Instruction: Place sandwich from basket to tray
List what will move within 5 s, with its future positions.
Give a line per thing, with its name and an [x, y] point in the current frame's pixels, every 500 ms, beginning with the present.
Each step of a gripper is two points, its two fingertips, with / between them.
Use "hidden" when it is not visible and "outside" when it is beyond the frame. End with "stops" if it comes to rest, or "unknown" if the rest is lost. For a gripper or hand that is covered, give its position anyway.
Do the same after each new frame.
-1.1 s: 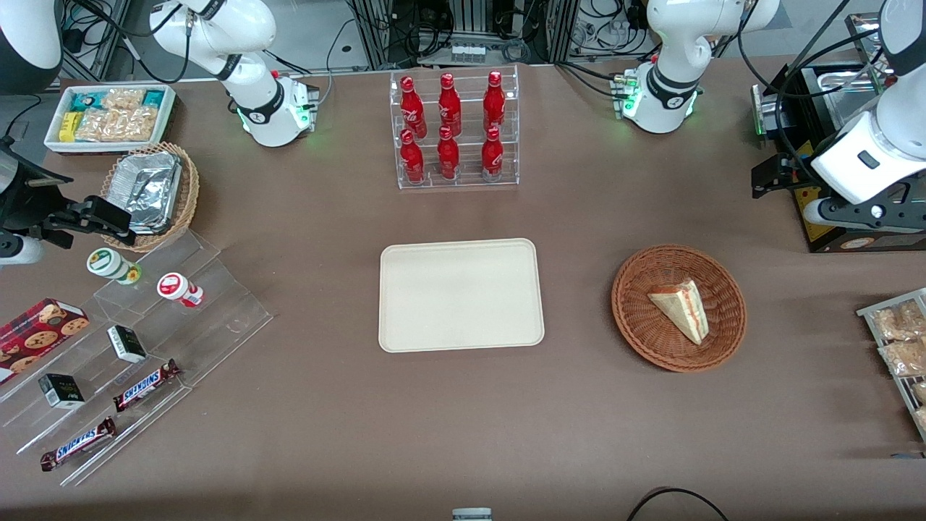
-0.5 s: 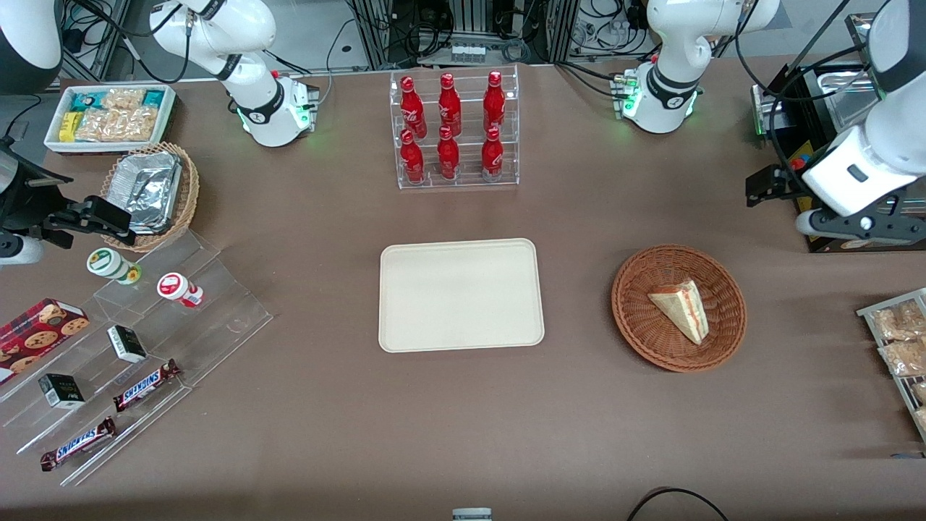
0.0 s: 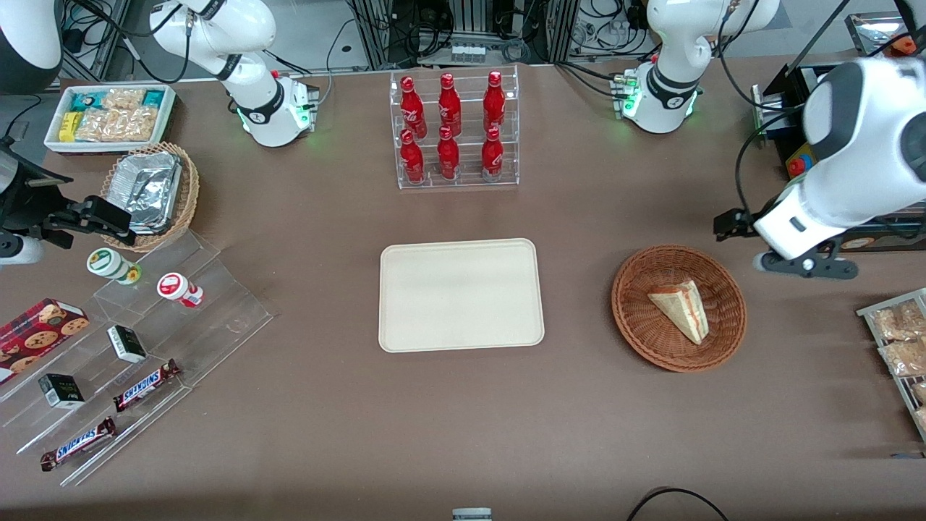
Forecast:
triangular sandwich: [683, 310] [683, 310] [683, 310] [683, 310] [683, 310] [683, 310] [683, 310] [688, 302] [659, 292] [594, 291] [525, 292]
gripper: [721, 236]/[773, 241] [702, 256]/[750, 258] [697, 283]/[739, 272] [687, 297]/[718, 273] [673, 302]/[705, 279] [669, 308]/[700, 286] [671, 306]/[690, 291] [682, 293]/[691, 286] [669, 282]/[675, 278] [583, 273]/[590, 272] [517, 271]/[523, 270]

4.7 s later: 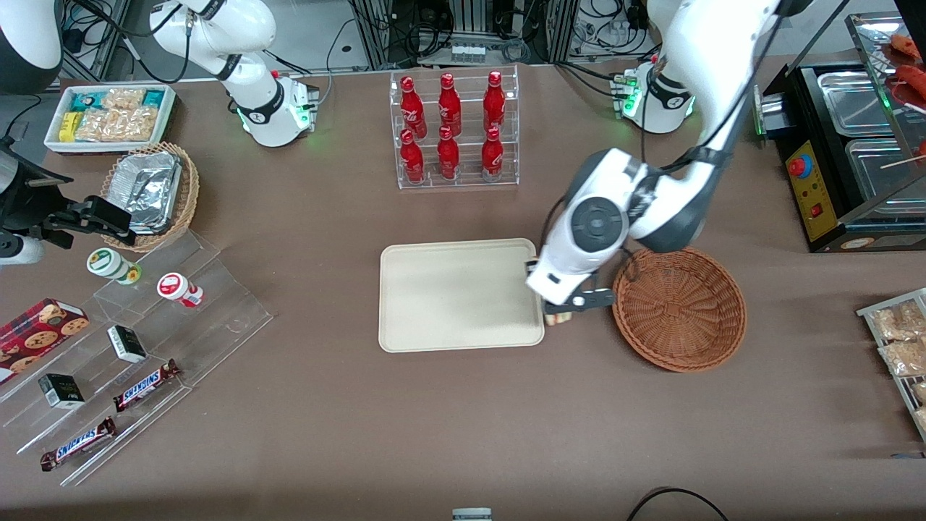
triangular sandwich: [557, 294] [497, 291] [471, 291] [464, 295] stops
gripper: [549, 273]/[556, 272] [493, 270]/[499, 270] [467, 273]/[473, 272] [460, 280]/[467, 279] [456, 282]/[469, 280] [440, 283]/[479, 277] [443, 272]/[485, 265] [488, 275]/[535, 267] [565, 274]/[613, 269] [675, 244]/[727, 245] [765, 198]/[822, 201]

